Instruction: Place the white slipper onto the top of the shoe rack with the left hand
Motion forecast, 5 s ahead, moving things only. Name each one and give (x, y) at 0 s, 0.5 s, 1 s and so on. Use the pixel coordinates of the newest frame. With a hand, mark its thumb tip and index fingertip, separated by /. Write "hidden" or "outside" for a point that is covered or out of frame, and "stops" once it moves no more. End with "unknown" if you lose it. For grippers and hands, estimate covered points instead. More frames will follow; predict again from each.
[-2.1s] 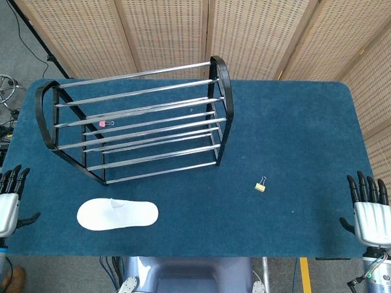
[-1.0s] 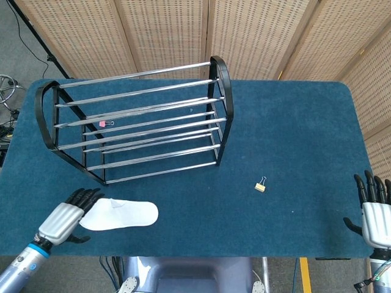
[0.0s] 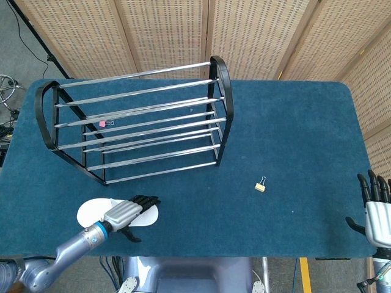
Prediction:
white slipper: (116, 214) (115, 216) (114, 219) (111, 222) (111, 222) (110, 223) (110, 224) (101, 222) (92, 220) stops
left robot hand: (141, 240)/(161, 201) (139, 251)/(162, 212) (134, 265)/(161, 226) (120, 281)/(155, 240) (110, 287)/(143, 248) (118, 282)/(152, 244) (119, 291)/(155, 255) (97, 292)/(139, 261) (89, 292)/(125, 255) (81, 246)/(90, 201) (82, 232)/(77, 190)

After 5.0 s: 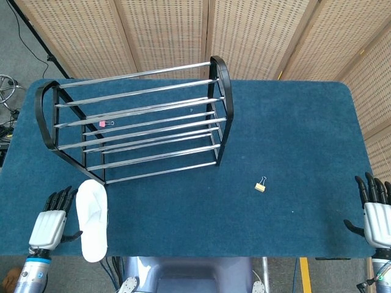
white slipper: (92, 220) (92, 220) (92, 220) (92, 220) (95, 221) (101, 225) (115, 222) (134, 217) (148, 198) (146, 180) (143, 166)
left robot hand: (82, 232)/(77, 190) (92, 225)/(85, 184) (96, 218)/(89, 185) (93, 214)/(91, 193) (94, 215)/(96, 202) (101, 217)/(106, 205) (114, 220)/(123, 206) (131, 218)/(142, 204) (147, 198)/(157, 185) (145, 178)/(154, 165) (142, 159)/(149, 148)

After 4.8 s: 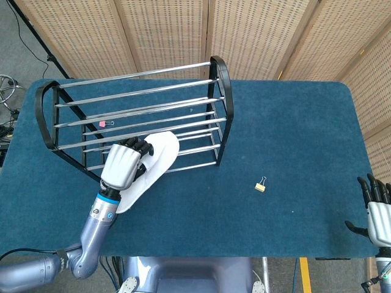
white slipper: (145, 171) (140, 159) (132, 149) (128, 142) (127, 139) stops
left robot hand: (144, 165)/(152, 154) (139, 150)/(144, 139) (128, 138)/(133, 127) (125, 129)/(128, 119) (121, 125)/(123, 114) (123, 127)/(124, 113) (125, 133)/(125, 118) (133, 142)/(136, 129) (153, 161)/(157, 148) (165, 186)/(174, 172) (140, 216)/(158, 196)

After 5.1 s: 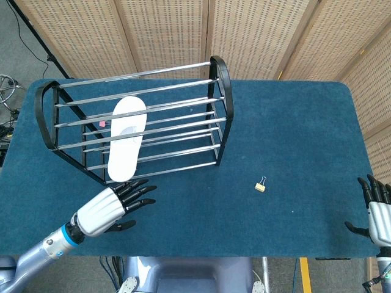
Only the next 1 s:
left robot hand: (135, 222)/(155, 201) (76, 236)/(87, 209) (35, 225)/(25, 183)

